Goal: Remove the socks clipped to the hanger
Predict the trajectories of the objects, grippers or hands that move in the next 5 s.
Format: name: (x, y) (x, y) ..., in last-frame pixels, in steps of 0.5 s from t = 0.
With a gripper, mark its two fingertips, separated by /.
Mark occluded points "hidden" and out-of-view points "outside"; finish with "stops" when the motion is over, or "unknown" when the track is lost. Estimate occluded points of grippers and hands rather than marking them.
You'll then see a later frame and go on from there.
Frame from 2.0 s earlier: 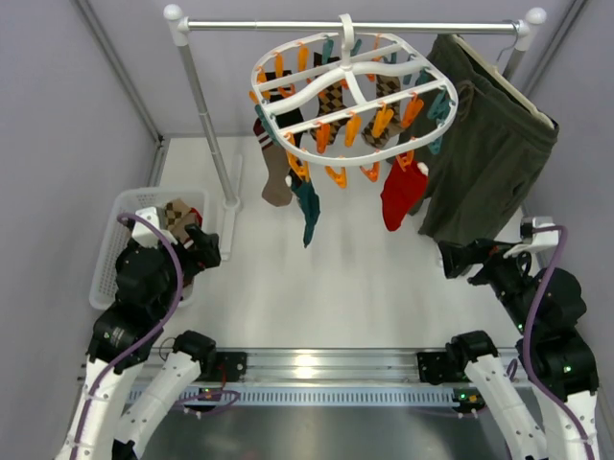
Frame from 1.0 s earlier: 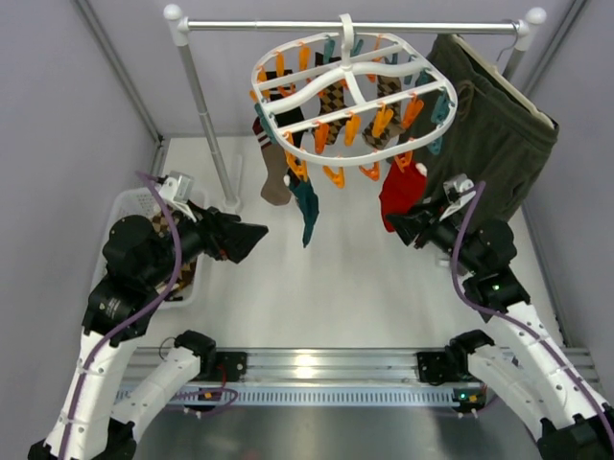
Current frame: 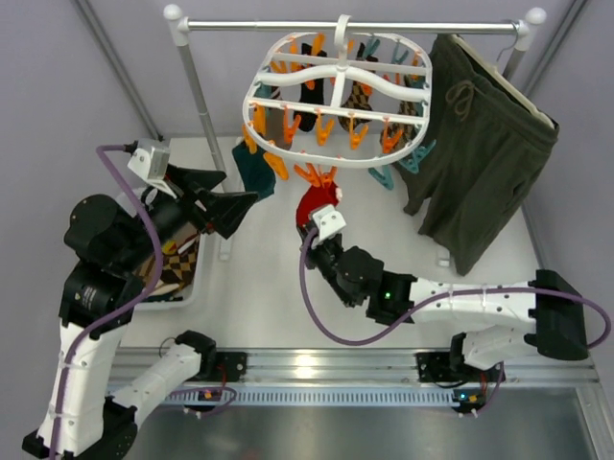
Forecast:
white clip hanger: (339, 102) (337, 99) (339, 100) (349, 92) (338, 101) stops
red sock: (316, 205) (267, 196) (256, 199) (267, 209) (262, 208) (256, 203) (251, 201) (253, 202) (260, 204) (257, 207) (246, 232)
teal sock: (253, 169) (248, 144) (251, 137) (268, 153) (253, 158) (259, 136) (257, 133) (257, 149) (246, 140) (253, 144) (249, 144)
tan sock with striped cuff: (275, 122) (309, 115) (303, 107) (298, 116) (282, 109) (310, 108) (312, 102) (302, 111) (299, 104) (306, 110) (302, 107)
black sock with white stripes: (311, 88) (375, 100) (364, 90) (352, 88) (330, 92) (371, 96) (377, 100) (363, 101) (358, 86) (368, 99) (361, 102)
brown argyle sock: (359, 93) (406, 129) (407, 125) (393, 108) (378, 112) (406, 124) (411, 129) (405, 123) (397, 116) (407, 127) (400, 127)
brown argyle sock: (401, 124) (415, 162) (415, 163) (414, 143) (410, 145) (416, 156) (411, 168) (415, 159) (411, 152) (416, 164) (413, 161)
robot's left gripper: (226, 172)/(256, 190) (212, 165)/(247, 180) (227, 148)/(262, 158) (263, 156)/(304, 173) (246, 159)/(287, 173) (253, 158)/(293, 174) (243, 156)/(283, 165) (235, 157)/(275, 166) (248, 157)/(287, 166) (260, 151)/(270, 153) (235, 154)/(276, 160)
robot's right gripper: (297, 225)/(299, 224) (261, 223)/(262, 223) (249, 227)/(250, 226) (248, 224)/(249, 224) (251, 222)/(252, 221) (250, 220)/(251, 219) (248, 220)/(249, 219) (249, 218)/(250, 217) (249, 218)/(250, 217) (253, 224)/(254, 223) (253, 244)/(253, 244)

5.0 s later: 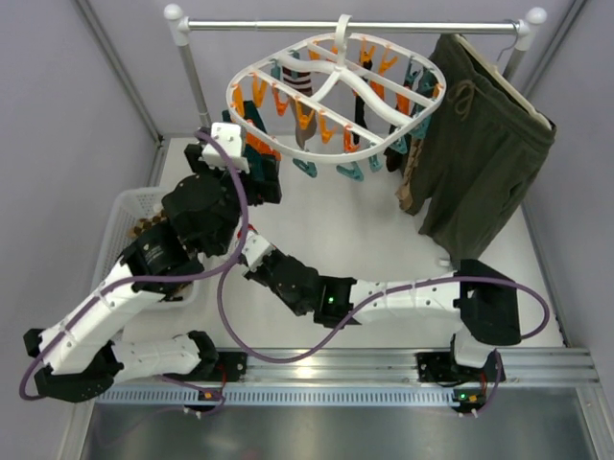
white clip hanger: (337, 99) (335, 100) (337, 101) (340, 101) (348, 100) (354, 100) (353, 101) (357, 99) stops
red sock: (246, 234) (214, 240) (187, 247) (175, 251) stops
teal sock: (248, 144) (252, 159) (256, 173) (262, 181) (273, 188) (284, 193) (288, 191) (306, 195) hidden hidden (317, 205)
tan sock with striped cuff: (301, 107) (290, 119) (284, 133) (276, 143) (273, 150) (270, 156) (269, 156) (275, 158) (277, 164) stops
black sock with white stripes: (361, 103) (342, 103) (328, 103) (313, 105) (304, 109) (297, 112) (301, 113) (304, 112) (297, 113) stops
brown argyle sock: (399, 126) (386, 121) (375, 114) (362, 109) (353, 108) (345, 107) (348, 107) (349, 104) (339, 100) stops
brown argyle sock: (413, 161) (410, 149) (410, 138) (407, 131) (403, 125) (399, 120) (397, 118) (402, 112) (393, 111) stops
robot's left gripper: (230, 155)/(275, 161) (117, 196)/(159, 177) (114, 202)/(156, 183) (133, 200)/(174, 191) (238, 203)/(276, 214) (275, 204)/(310, 214) (302, 210)/(302, 210) (326, 220)/(326, 220) (344, 224)/(344, 224) stops
robot's right gripper: (250, 245)/(251, 244) (187, 217)/(187, 216) (158, 237)/(161, 232) (196, 276)/(209, 242) (276, 294)/(288, 253) (337, 274)/(361, 238) (341, 236)/(370, 207) (323, 211)/(346, 194) (302, 192)/(327, 178) (292, 185)/(314, 173) (291, 203)/(313, 187)

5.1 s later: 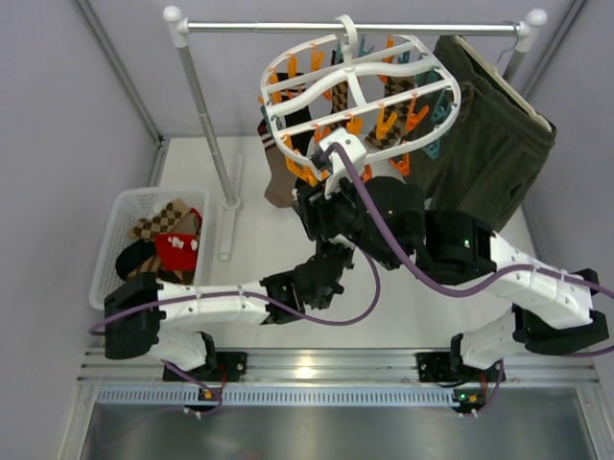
teal sock: (317, 205) hidden hidden hidden hidden hidden hidden hidden hidden hidden (269, 208)
tan sock with striped cuff: (278, 167) (283, 173) (280, 172) (281, 172) (281, 174) (286, 178) (292, 183) (288, 186) (289, 180) (292, 181) (295, 186)
black sock with white stripes: (294, 115) (291, 119) (287, 119) (287, 120) (286, 121) (281, 126) (276, 131) (268, 139) (274, 132) (274, 133) (270, 141)
brown argyle sock: (337, 100) (329, 102) (329, 101) (328, 103) (323, 104) (318, 104) (313, 101) (308, 105) (313, 104) (312, 105) (306, 109)
brown argyle sock: (391, 112) (389, 112) (385, 111) (385, 110) (384, 107) (379, 103) (372, 97) (366, 104) (371, 101) (371, 103) (367, 108)
robot's left gripper: (348, 226)/(348, 226) (349, 227)/(349, 227) (351, 227)/(351, 227) (351, 227)/(351, 227) (351, 227)/(351, 227) (355, 228)/(355, 228) (355, 228)/(355, 228) (356, 229)/(356, 229) (360, 231)/(360, 231) (359, 232)/(359, 232) (267, 211)/(267, 211)
robot's right gripper: (293, 202)/(315, 186) (305, 196)/(339, 177) (285, 203)/(311, 183) (288, 182)/(317, 165) (290, 182)/(318, 165) (302, 179)/(332, 163) (317, 176)/(348, 163) (330, 173)/(360, 163) (332, 168)/(355, 160) (338, 162)/(347, 159) (342, 172)/(378, 159)

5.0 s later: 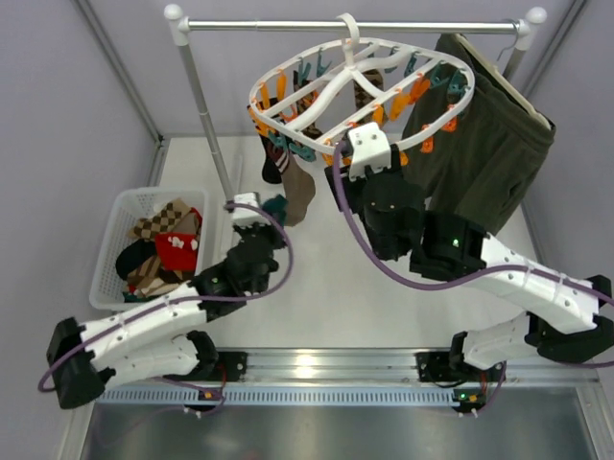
white clip hanger: (362, 99) (361, 99) (363, 99) (360, 101) (358, 102) (355, 103) (347, 103) (343, 104) (352, 104) (360, 100) (362, 95)
teal sock: (273, 209) (194, 199) (175, 216) (168, 226) (158, 234) stops
tan sock with striped cuff: (295, 185) (295, 199) (291, 191) (283, 181) (280, 172) (277, 163) (272, 160) (267, 171) (274, 186) (295, 202) (336, 213)
black sock with white stripes: (271, 140) (264, 160) (269, 147) (274, 135) (284, 125) (294, 119) (303, 115) (310, 117) (301, 127) (267, 140) (266, 178)
brown argyle sock: (307, 108) (294, 126) (308, 119) (319, 113) (326, 116) (340, 113) (348, 116) (357, 120) (346, 121) (306, 111) (285, 141)
brown argyle sock: (368, 107) (350, 111) (366, 110) (374, 113) (386, 118) (394, 122) (405, 128) (409, 139) (396, 136) (366, 109) (338, 103)
robot's left gripper: (275, 213)/(275, 213) (196, 203)/(196, 203) (153, 230)/(169, 205) (189, 197)/(214, 177) (249, 183)/(270, 186) (268, 173)/(289, 182) (285, 169)/(285, 169) (275, 180)/(275, 180) (278, 199)/(278, 199) (307, 227)/(307, 227) (352, 239)/(352, 239)
robot's right gripper: (342, 171)/(375, 159) (343, 192)/(388, 169) (360, 233)/(391, 196) (379, 244)/(407, 206) (384, 252)/(409, 211) (362, 262)/(384, 217) (360, 267)/(381, 222) (381, 258)/(405, 216) (392, 248)/(420, 211) (406, 229)/(435, 197) (363, 204)/(401, 181)

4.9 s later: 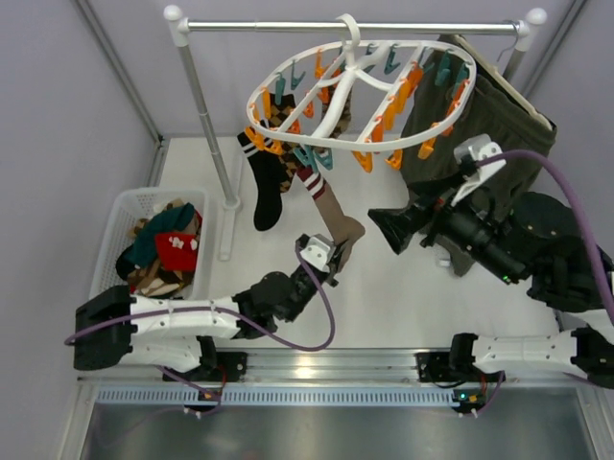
white clip hanger: (362, 96) (366, 93) (367, 92) (366, 93) (366, 92) (369, 92) (379, 88) (381, 96) stops
tan sock with striped cuff: (333, 214) (355, 210) (363, 214) (363, 214) (363, 214) hidden (286, 226) hidden (153, 217) (144, 226) (143, 226)
black sock with white stripes: (265, 180) (271, 170) (276, 185) (271, 189) (274, 184) (276, 185) (287, 182) (301, 217) (287, 191) (294, 206) (291, 203)
brown argyle sock: (284, 142) (290, 137) (289, 144) (283, 149) (283, 143) (283, 149) (284, 154) (282, 186) (278, 154) (278, 171) (280, 160)
brown argyle sock: (337, 102) (344, 111) (329, 110) (323, 112) (325, 109) (322, 110) (314, 113) (314, 140) (311, 122) (314, 129) (311, 124)
robot's left gripper: (347, 239)/(347, 239) (380, 239)/(380, 239) (385, 247)/(385, 247) (385, 247)/(385, 247) (386, 248)/(386, 248) (387, 249)/(387, 249) (298, 222)/(298, 222) (203, 201)/(203, 201) (139, 216)/(149, 202) (149, 212)/(172, 185) (249, 199)/(279, 205)
robot's right gripper: (369, 209)/(407, 183) (336, 192)/(371, 174) (316, 174)/(349, 157) (318, 169)/(347, 155) (328, 161)/(354, 150) (329, 161)/(339, 156) (357, 161)/(367, 157) (373, 156)/(383, 152) (368, 158)/(377, 154) stops

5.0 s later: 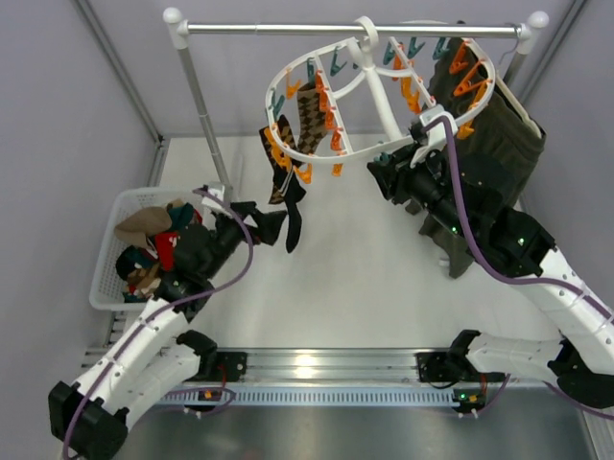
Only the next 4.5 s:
black sock with white stripes: (291, 202) (291, 203) (287, 195) (303, 202) (332, 213) (339, 213) hidden hidden hidden hidden
brown argyle sock: (280, 159) (280, 167) (279, 160) (280, 156) (284, 166) (291, 180) (289, 172) (285, 174) (283, 168) (283, 168)
robot's left gripper: (254, 202)/(284, 210) (277, 208)/(304, 223) (293, 199)/(293, 199) (313, 213)/(313, 213) (354, 226)/(354, 226) (359, 232)/(359, 232) (354, 235)/(354, 235) (335, 228)/(335, 228) stops
robot's right gripper: (370, 162)/(379, 157) (366, 164)/(375, 158) (353, 179)/(380, 161) (359, 209)/(385, 176) (319, 208)/(343, 176) (289, 190)/(321, 167) (281, 188)/(307, 170) (277, 187)/(305, 169) (255, 188)/(277, 171) (266, 177)/(286, 165)

